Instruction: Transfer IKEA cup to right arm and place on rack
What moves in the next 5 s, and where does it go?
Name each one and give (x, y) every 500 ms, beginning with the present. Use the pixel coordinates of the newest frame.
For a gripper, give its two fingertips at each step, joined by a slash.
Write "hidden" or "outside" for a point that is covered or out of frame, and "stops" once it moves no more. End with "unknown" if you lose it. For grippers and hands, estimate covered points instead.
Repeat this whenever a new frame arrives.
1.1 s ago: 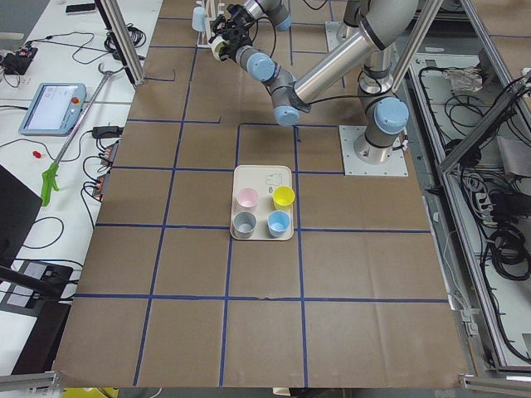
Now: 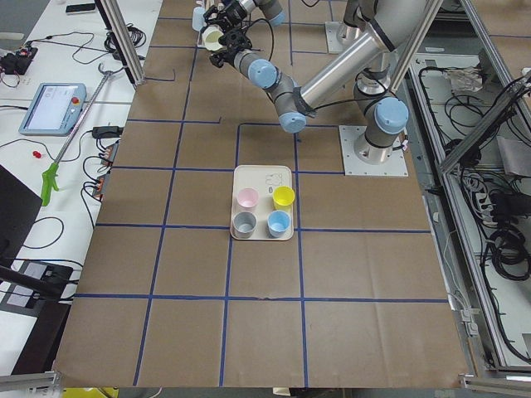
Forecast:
cream plastic cup: (213, 36) (199, 12) hidden hidden hidden hidden hidden hidden hidden hidden (200, 4)
robot's left gripper: (213, 52)/(232, 40) (205, 59)/(223, 43) (187, 75)/(200, 56) (191, 80)/(198, 61) (227, 79)/(228, 61) (246, 74)/(245, 58) (247, 74)/(246, 58) (242, 73)/(241, 56) stops
robot's right gripper: (202, 34)/(212, 46) (190, 7)/(198, 18) outside outside outside outside outside outside outside outside outside

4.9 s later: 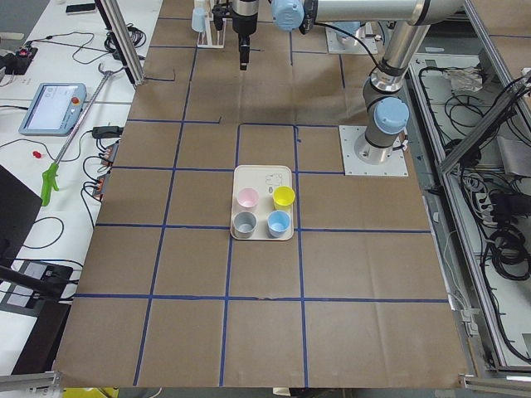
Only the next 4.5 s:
robot's right gripper: outside outside outside outside (244, 9)/(243, 4) outside outside stops

